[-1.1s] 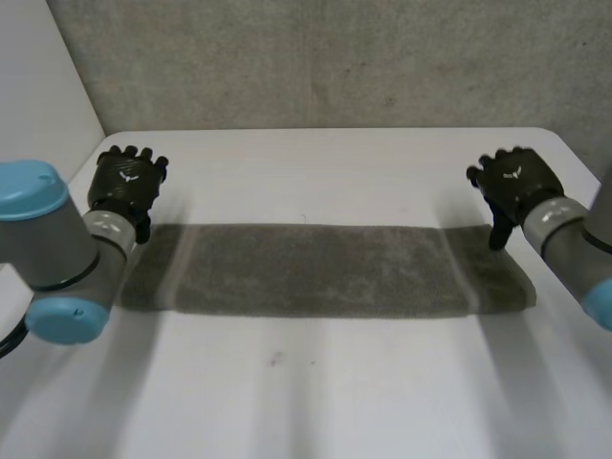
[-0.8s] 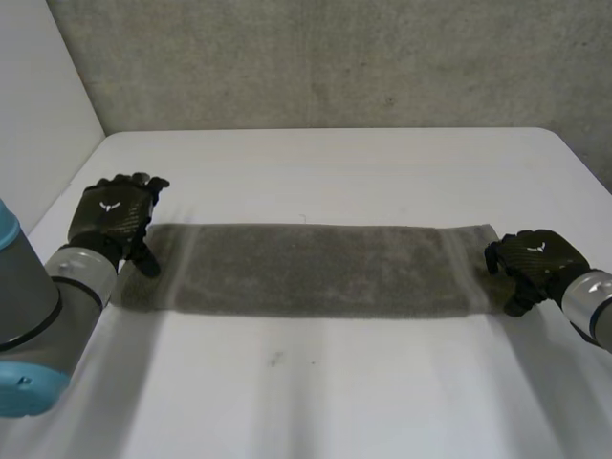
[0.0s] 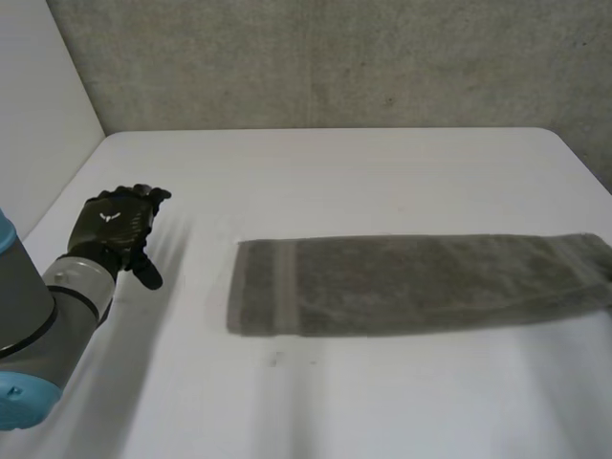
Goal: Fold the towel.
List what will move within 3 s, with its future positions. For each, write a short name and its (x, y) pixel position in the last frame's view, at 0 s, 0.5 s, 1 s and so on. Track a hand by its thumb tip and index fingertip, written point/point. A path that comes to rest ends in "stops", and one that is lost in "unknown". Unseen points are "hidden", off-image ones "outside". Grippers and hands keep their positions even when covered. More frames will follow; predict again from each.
gray towel: (424, 284) (346, 281) (328, 285) (330, 284) (310, 289) (299, 290) (299, 290)
left robot hand: (155, 283)/(167, 195) (152, 277)/(164, 185) (185, 266)/(203, 171) (245, 320)/(260, 234) (199, 292)/(211, 199) (194, 268)/(199, 173) (273, 309)/(286, 222)
right robot hand: outside (318, 254)/(289, 216) (339, 282)/(306, 205) (425, 296)/(407, 252) (334, 295)/(302, 237) (303, 330)/(259, 258) (369, 293)/(343, 215)

